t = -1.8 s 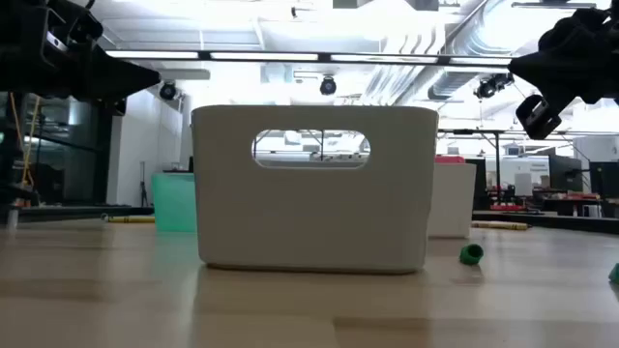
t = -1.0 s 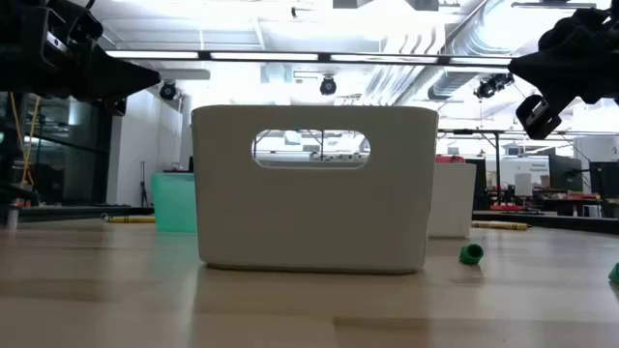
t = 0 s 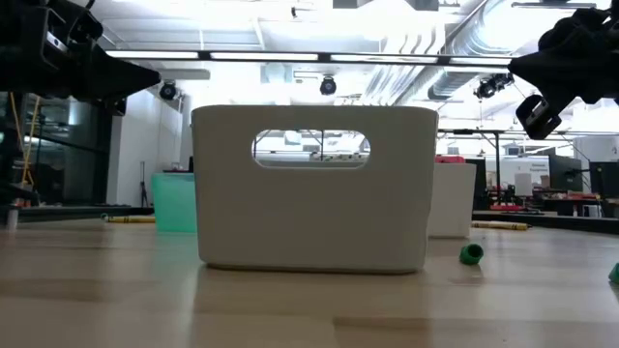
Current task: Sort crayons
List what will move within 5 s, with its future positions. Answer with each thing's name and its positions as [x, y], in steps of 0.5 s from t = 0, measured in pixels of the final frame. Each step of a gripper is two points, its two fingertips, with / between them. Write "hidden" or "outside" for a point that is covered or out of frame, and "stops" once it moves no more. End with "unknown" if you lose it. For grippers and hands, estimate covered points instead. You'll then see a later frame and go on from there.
robot's right gripper: [512, 69]/[511, 70] [512, 69]/[511, 70] [512, 69]/[511, 70] [512, 69]/[511, 70] [512, 69]/[511, 70] [483, 67]/[483, 67] [482, 147]/[486, 152] [483, 194]/[495, 195] [492, 220]/[503, 218] [498, 228]/[508, 225] [494, 223]/[504, 220]

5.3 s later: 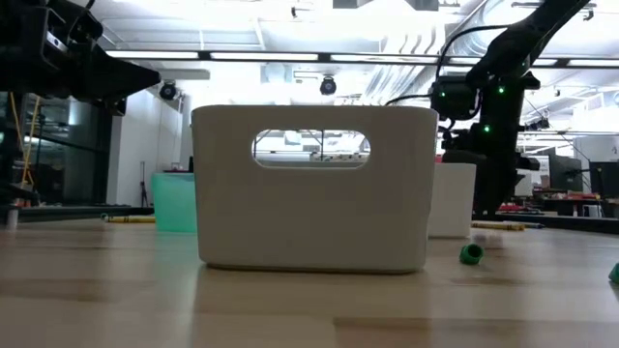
yellow crayon: [496, 224] [496, 224] [496, 224] [496, 224] hidden hidden hidden hidden [368, 149] hidden hidden
robot's right gripper: [480, 214]/[491, 214] [485, 217]/[497, 215] [487, 217]/[498, 215] [495, 227]/[506, 224] [500, 231]/[507, 229] [498, 220]/[498, 220] [395, 137]/[395, 137] [363, 128]/[363, 128] [376, 160]/[376, 160] [371, 151]/[372, 157] [331, 84]/[335, 88]

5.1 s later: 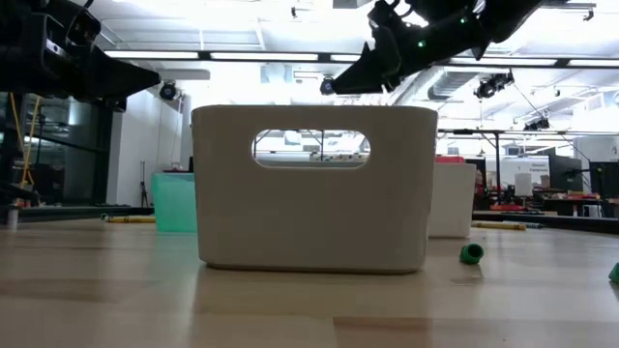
yellow crayon: [133, 219] [133, 219] [133, 219] [133, 219] [133, 219] [135, 219] [146, 206] [170, 171] [205, 133] [243, 93] [283, 91]
robot's left gripper: [159, 80]/[159, 80] [160, 36]/[160, 35] [162, 123]/[165, 122] [146, 197]/[151, 197] [142, 210]/[147, 211] [139, 222]/[143, 224] [141, 222]/[141, 223] [168, 176]/[168, 176] [236, 90]/[236, 90] [257, 72]/[257, 72] [307, 79]/[307, 79]

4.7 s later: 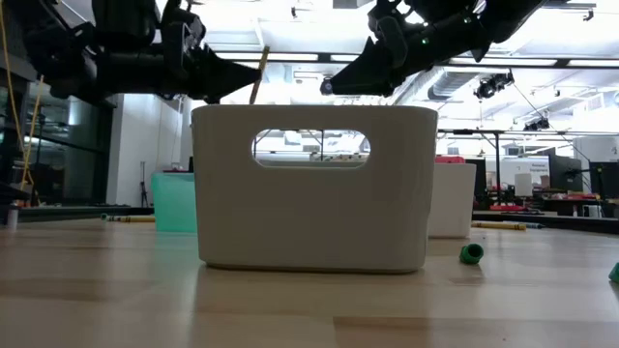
yellow crayon: [258, 77] [299, 100] [340, 123] hidden hidden hidden hidden hidden hidden hidden hidden
robot's left gripper: [263, 73]/[263, 73] [334, 103]/[334, 103] [343, 120]/[343, 118] [312, 92]/[311, 86] [251, 43]/[249, 35] [247, 35]/[244, 27] [246, 33]/[243, 22] [247, 27]/[243, 17] [246, 33]/[242, 23] stops
robot's right gripper: [332, 83]/[334, 91] [330, 78]/[333, 85] [333, 85]/[335, 92] [352, 83]/[354, 93] [469, 83]/[472, 110] outside outside outside outside stops

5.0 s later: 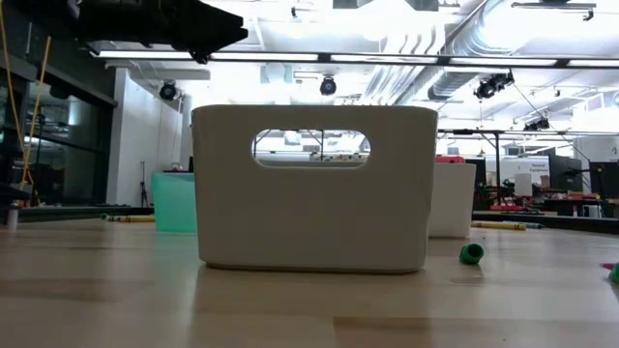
yellow crayon: hidden hidden hidden hidden hidden hidden hidden hidden [541, 148] hidden [433, 81]
robot's left gripper: [246, 33]/[242, 23] [247, 32]/[243, 23] [247, 32]/[243, 22] [246, 33]/[243, 23] [246, 36]/[242, 26] [246, 36]/[242, 26] [246, 37]/[242, 27] [246, 37]/[242, 28] [245, 45]/[241, 36] [245, 48]/[241, 38] [242, 59]/[238, 48]
robot's right gripper: outside outside outside outside outside outside outside outside [596, 149]/[596, 149] [410, 145]/[410, 145] [417, 65]/[417, 65]

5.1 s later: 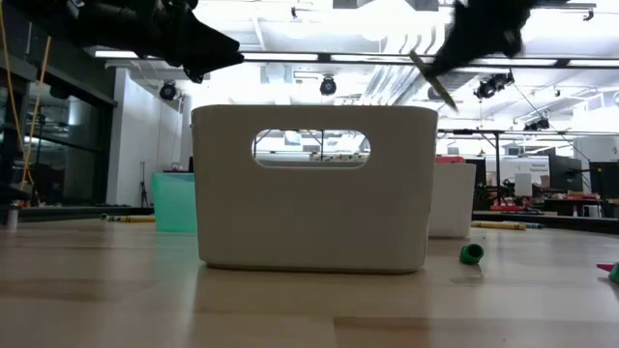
yellow crayon: [433, 81] [406, 78] [371, 82] [368, 110] hidden hidden hidden hidden hidden hidden hidden
robot's left gripper: [242, 58]/[238, 47] [248, 49]/[244, 41] [256, 61]/[252, 51] [244, 58]/[239, 47] [243, 58]/[239, 48] [243, 60]/[239, 49] [218, 28]/[204, 1] outside outside outside outside
robot's right gripper: [432, 85]/[432, 85] [403, 75]/[403, 75] [368, 84]/[368, 84] [366, 111]/[366, 111] [365, 112]/[366, 117] [361, 98]/[362, 104] [361, 101]/[364, 104] [360, 93]/[364, 95] [360, 87]/[365, 88] [361, 89]/[366, 90] [361, 94]/[366, 94]

